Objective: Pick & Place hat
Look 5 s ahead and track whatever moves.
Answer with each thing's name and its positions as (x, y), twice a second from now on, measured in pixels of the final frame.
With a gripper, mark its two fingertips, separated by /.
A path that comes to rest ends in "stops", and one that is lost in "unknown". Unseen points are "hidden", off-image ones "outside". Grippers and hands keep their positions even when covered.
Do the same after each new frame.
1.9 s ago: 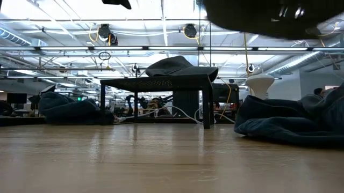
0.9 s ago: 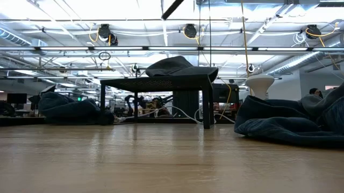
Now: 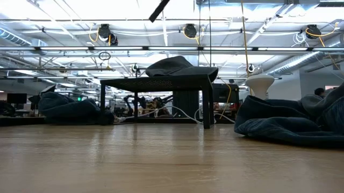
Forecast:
grey baseball cap: (159, 10) (168, 8) (164, 3) hidden hidden hidden hidden (173, 16) (182, 21) (182, 31) (183, 40)
robot's left gripper: outside outside outside outside outside outside outside outside outside (181, 9)/(181, 9) (185, 5)/(185, 4)

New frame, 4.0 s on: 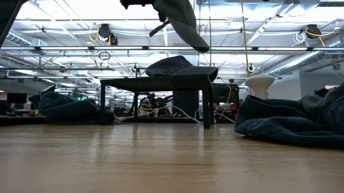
grey baseball cap: (182, 21) (182, 31) (183, 40) (184, 47) (183, 53) (183, 59) stops
robot's left gripper: outside (181, 9)/(181, 9) (185, 5)/(185, 4) (184, 29)/(184, 29) (173, 46)/(173, 46) (171, 61)/(171, 61) (169, 64)/(173, 61) (161, 49)/(169, 41) (154, 12)/outside outside outside

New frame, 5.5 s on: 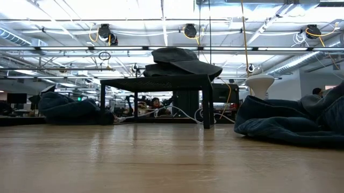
grey baseball cap: (324, 103) (324, 103) (324, 103) (324, 102) (325, 92) (321, 65) (319, 57) (317, 51) (305, 42) (275, 22) hidden

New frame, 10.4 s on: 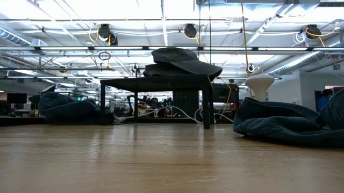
grey baseball cap: hidden hidden hidden (188, 8) (185, 29) (183, 48) (185, 59) stops
robot's right gripper: outside outside outside outside (204, 24)/(204, 24) (201, 41)/(201, 41) (203, 55)/(203, 55) (203, 52)/(207, 64) (213, 52)/(218, 63) (227, 51)/(233, 60) (238, 52)/(246, 63)

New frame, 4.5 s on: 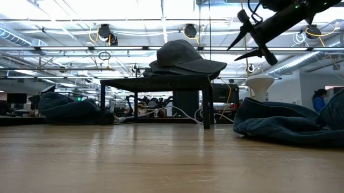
blue denim cap: (286, 123) (286, 123) (286, 123) (286, 123) (286, 123) (286, 123) (287, 121) (283, 93) (248, 8) (224, 4) (205, 2)
robot's right gripper: (227, 51)/(233, 60) (238, 52)/(246, 63) (255, 45)/(260, 56) (273, 44)/(267, 53) (285, 74)/(277, 81) (291, 100)/(279, 105) (289, 107)/(279, 110) (285, 75)/(284, 76) outside outside outside

